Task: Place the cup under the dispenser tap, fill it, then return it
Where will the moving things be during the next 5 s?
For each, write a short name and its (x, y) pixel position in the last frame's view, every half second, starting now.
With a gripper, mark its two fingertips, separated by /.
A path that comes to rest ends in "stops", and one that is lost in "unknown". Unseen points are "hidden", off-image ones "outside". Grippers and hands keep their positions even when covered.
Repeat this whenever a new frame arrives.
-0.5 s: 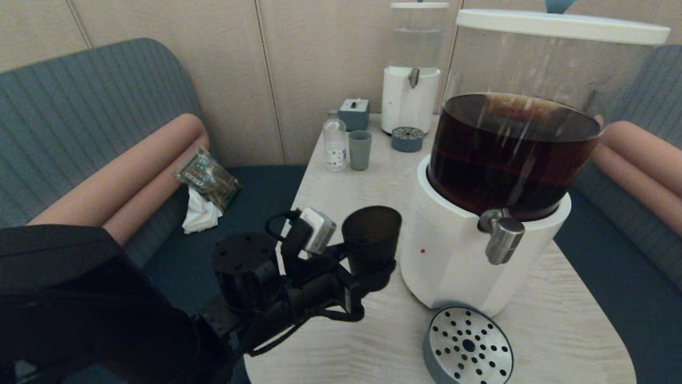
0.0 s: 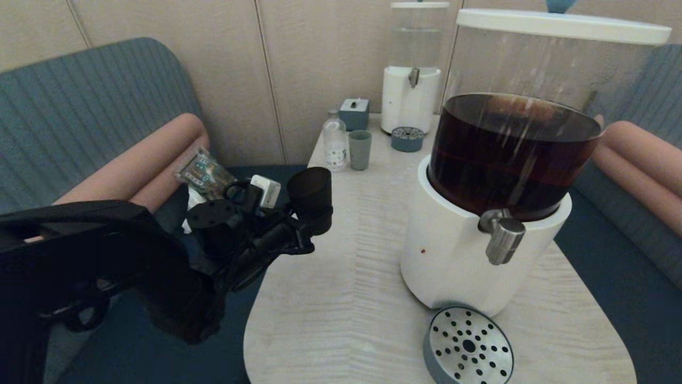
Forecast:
black cup: (311, 201) (312, 212) (312, 224) stops
robot's left gripper: (309, 198)/(331, 207) (308, 213)/(327, 221) (310, 225)/(329, 233) (310, 227)/(329, 235) (310, 228)/(329, 236) (310, 228)/(329, 236) (308, 229)/(333, 241) (301, 234)/(332, 248) (282, 244)/(318, 262) (246, 246)/(288, 272) (194, 242)/(219, 261)

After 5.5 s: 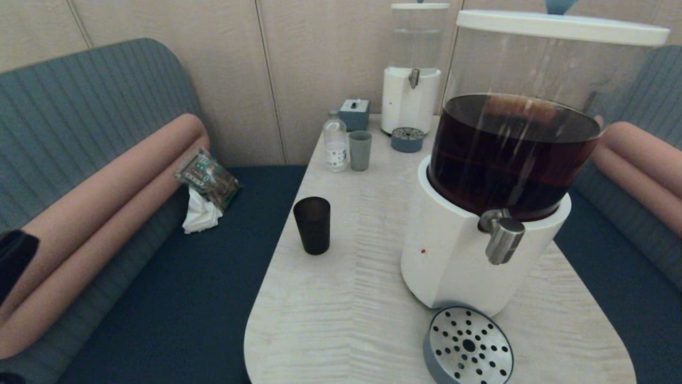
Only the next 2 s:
robot's left gripper: (23, 236)/(24, 237) outside outside outside outside

